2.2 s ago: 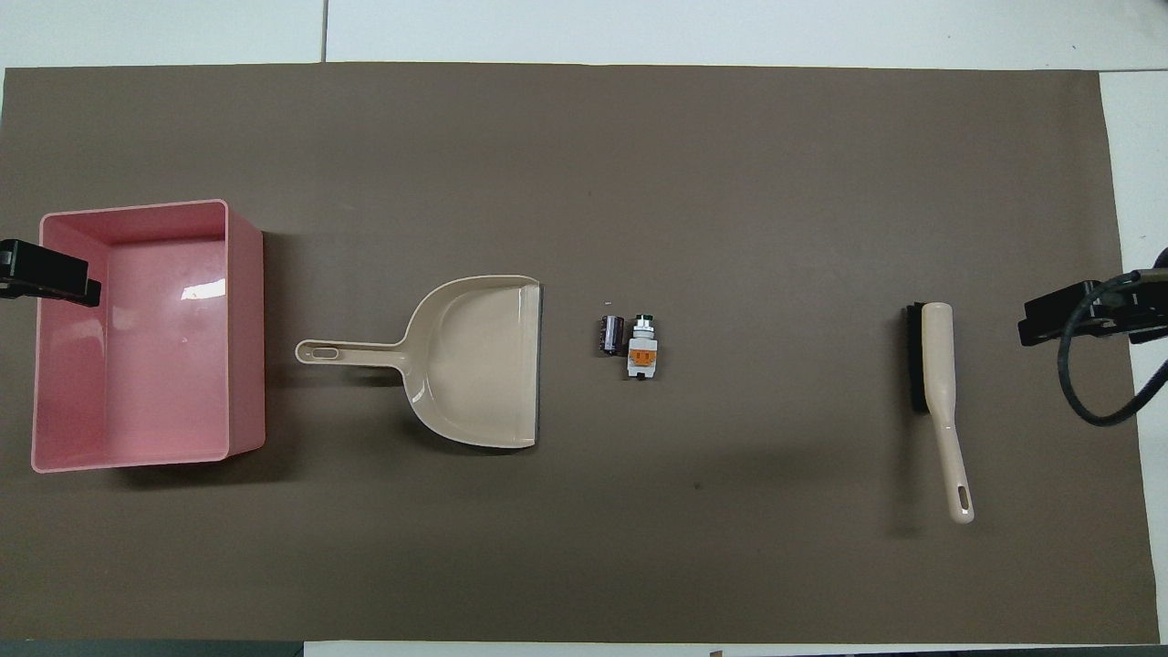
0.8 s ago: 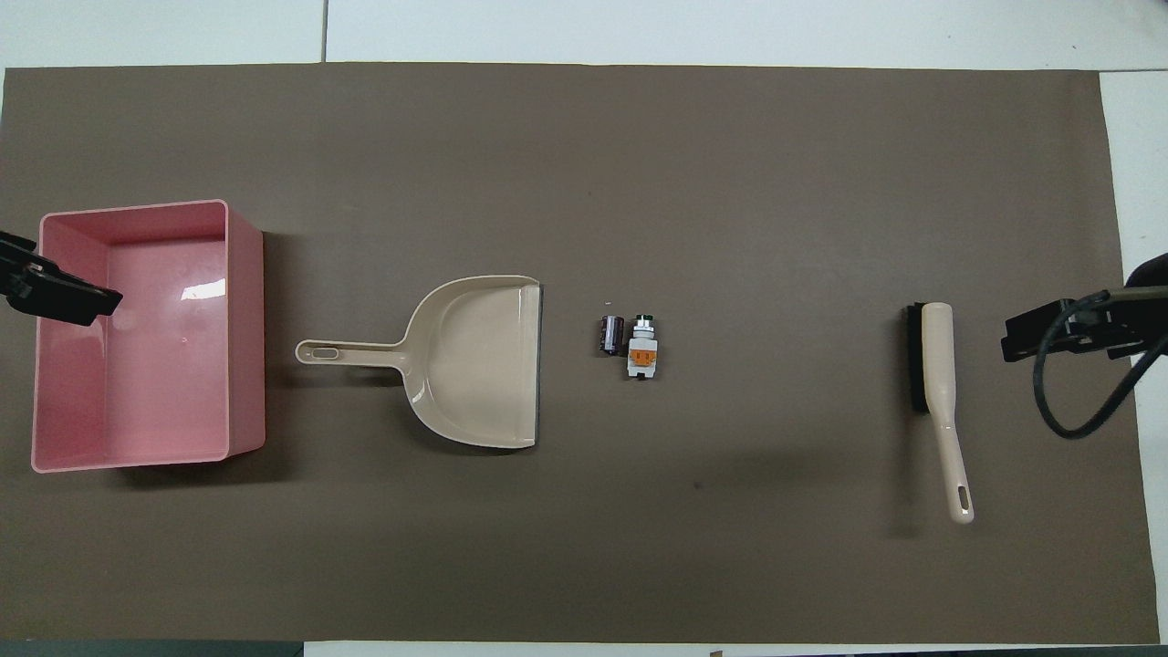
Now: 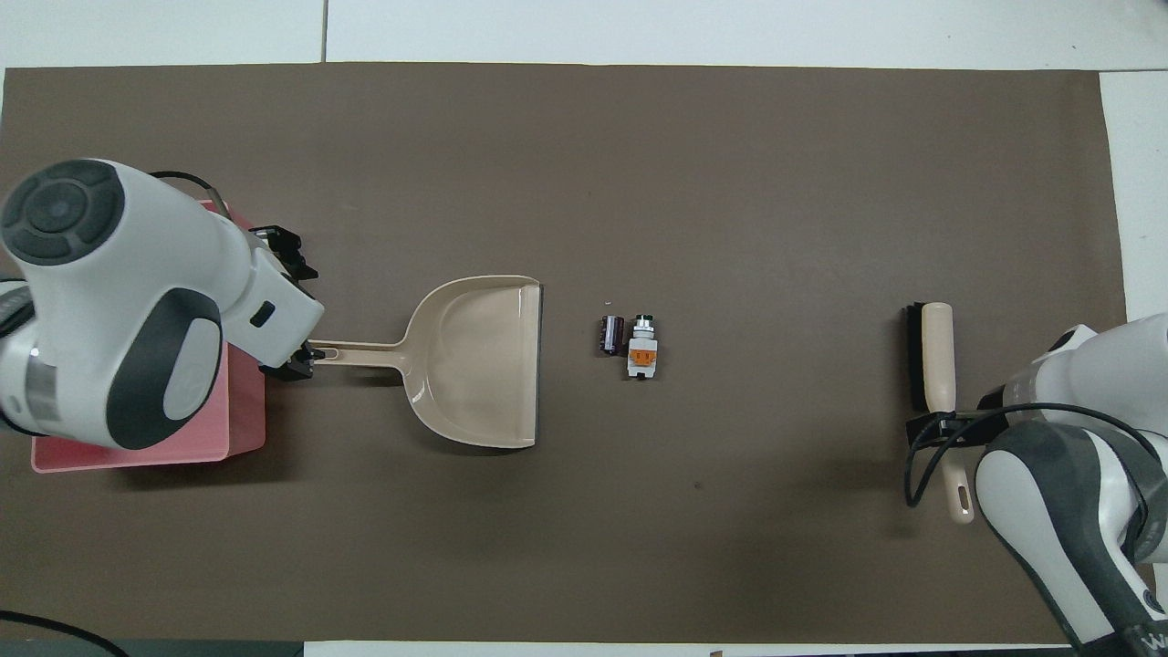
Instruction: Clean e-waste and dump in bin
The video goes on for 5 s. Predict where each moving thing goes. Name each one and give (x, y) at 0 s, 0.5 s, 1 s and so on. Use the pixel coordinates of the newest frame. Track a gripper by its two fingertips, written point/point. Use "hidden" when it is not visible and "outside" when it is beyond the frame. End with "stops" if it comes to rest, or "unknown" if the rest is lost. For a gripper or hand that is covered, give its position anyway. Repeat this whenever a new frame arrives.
beige dustpan: (460, 361) (460, 361) (460, 361) (460, 361) (461, 353) (457, 337) (461, 333) (484, 337) (492, 347) stops
beige hand brush with black bristles: (938, 396) (938, 396) (938, 396) (940, 392) (927, 380) (869, 372) (804, 385) (769, 395) (743, 395) (718, 392) (690, 389)
robot's left gripper: (312, 349)/(305, 276) (361, 380)/(359, 313) (374, 385)/(370, 323) (378, 385)/(373, 325) (381, 364)/(377, 341) (372, 355)/(369, 331) (362, 347)/(360, 322) (405, 336)/(407, 313) (403, 346)/(405, 322) (401, 353)/(404, 329) (401, 355)/(403, 331)
robot's right gripper: (986, 442)/(915, 441) (985, 456)/(919, 454) (985, 466)/(927, 466) (969, 468)/(936, 468) (955, 448)/(936, 449) (908, 438)/(888, 442) (836, 462)/(816, 465) (806, 473)/(786, 476) (767, 473)/(748, 475) (738, 466)/(719, 468) (710, 465)/(691, 466)

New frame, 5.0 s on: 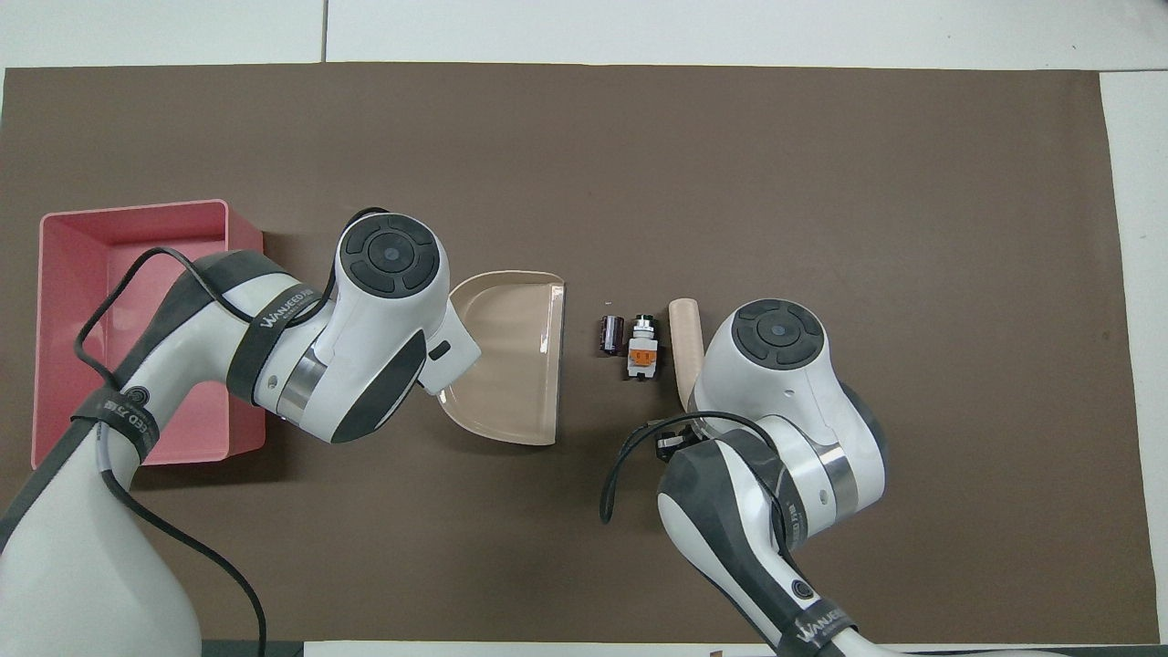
beige dustpan: (491, 356) (491, 356) (491, 356) (491, 356) (491, 356) (491, 356) (491, 356) (476, 351) (418, 327) (292, 313) (137, 321)
beige hand brush with black bristles: (694, 391) (654, 378) (617, 381) (584, 380) (558, 381) (544, 386) (555, 379) (663, 362) (847, 360) (943, 365) (949, 374)
dark cylindrical capacitor: (611, 334) (600, 332) (569, 327) (528, 313) (519, 309) (509, 305) (509, 305) (501, 298) (452, 273) (328, 253) (177, 258)
white and orange push-button switch: (642, 349) (625, 345) (589, 343) (557, 336) (536, 334) (524, 331) (523, 332) (514, 327) (465, 302) (341, 286) (190, 292)
robot's left gripper: (401, 355)/(403, 331) (400, 356)/(402, 332) (399, 357)/(402, 333) (399, 357)/(402, 333) (400, 357)/(402, 334) (400, 357)/(402, 334) (400, 357)/(403, 333) (387, 349)/(390, 325) (330, 324)/(334, 299) (186, 316)/(189, 289) (9, 329)/(12, 299)
robot's right gripper: (714, 465)/(695, 466) (667, 453)/(649, 453) (623, 458)/(605, 458) (586, 457)/(567, 456) (556, 461)/(538, 460) (538, 468)/(519, 465) (560, 466)/(541, 464) (682, 443)/(662, 443) (871, 439)/(850, 439) (971, 442)/(953, 443) (980, 449)/(961, 451)

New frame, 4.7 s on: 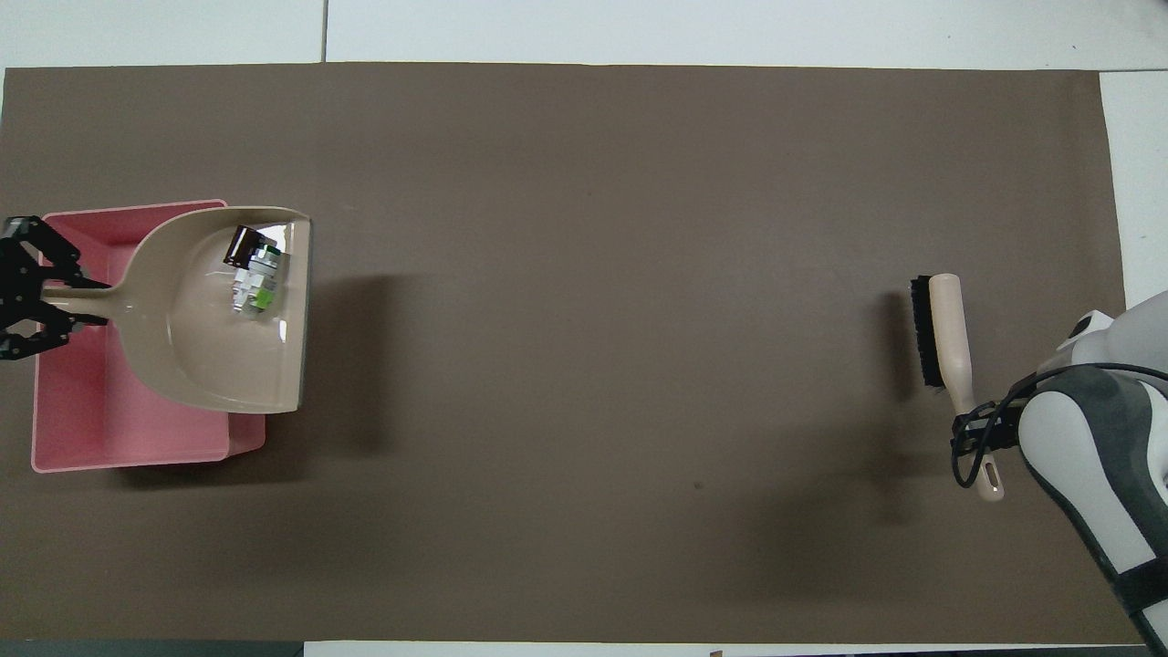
beige dustpan: (201, 308) (77, 332) (28, 345) (35, 340) (107, 333) (280, 331) (405, 342) (432, 344) (444, 344) stops
beige hand brush with black bristles: (951, 370) (947, 378) (945, 380) (940, 388) stops
dark cylindrical capacitor: (243, 246) (116, 269) (93, 294) hidden hidden hidden hidden hidden hidden hidden hidden
white and orange push-button switch: (257, 279) (129, 304) (95, 334) (174, 366) (224, 387) hidden (224, 387) hidden hidden (224, 387) (224, 387)
robot's left gripper: (96, 317)/(99, 288) outside outside outside outside (206, 316)/(212, 287) (326, 338)/(329, 312) (354, 357)/(353, 333) (362, 354)/(362, 327) (329, 374)/(302, 312) (266, 373)/(200, 346)
robot's right gripper: (976, 446)/(958, 447) (977, 450)/(959, 453) (974, 453)/(955, 454) (993, 446)/(939, 451) (1018, 407)/(944, 418) (1083, 332)/(995, 346) outside/(1105, 315) outside/(1117, 282) outside/(1097, 321) outside/(1091, 307) outside/(1089, 301)

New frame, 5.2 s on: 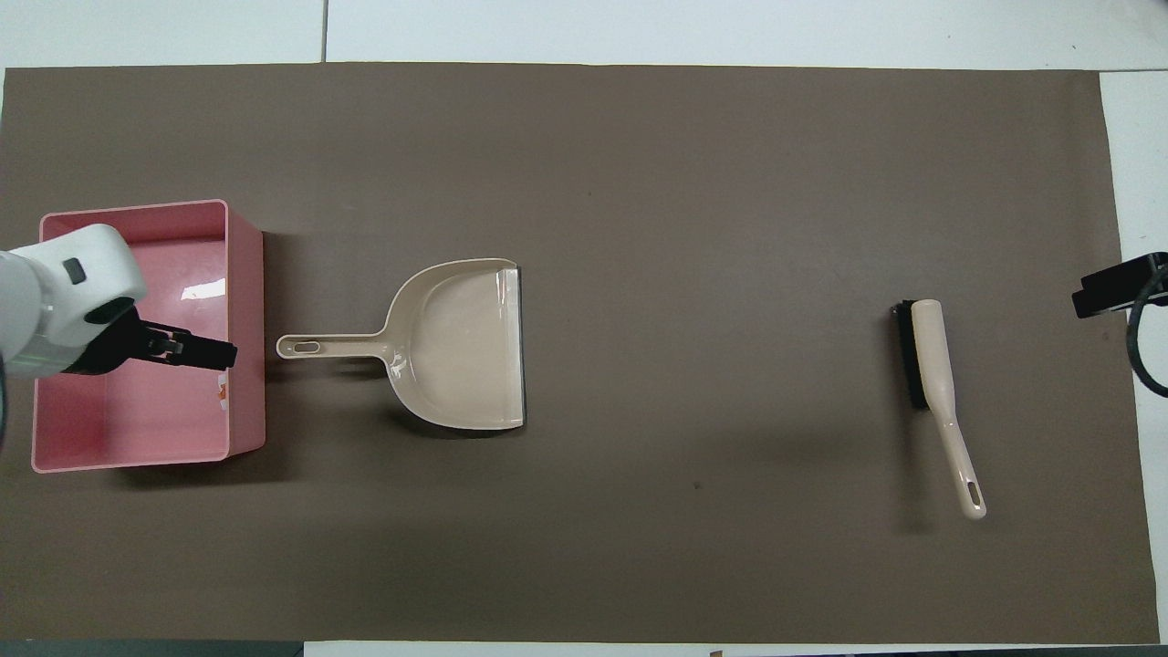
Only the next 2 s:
robot's left gripper: (235, 356)/(162, 340) (101, 305)/(8, 293) (64, 288)/outside (65, 287)/outside (73, 282)/outside

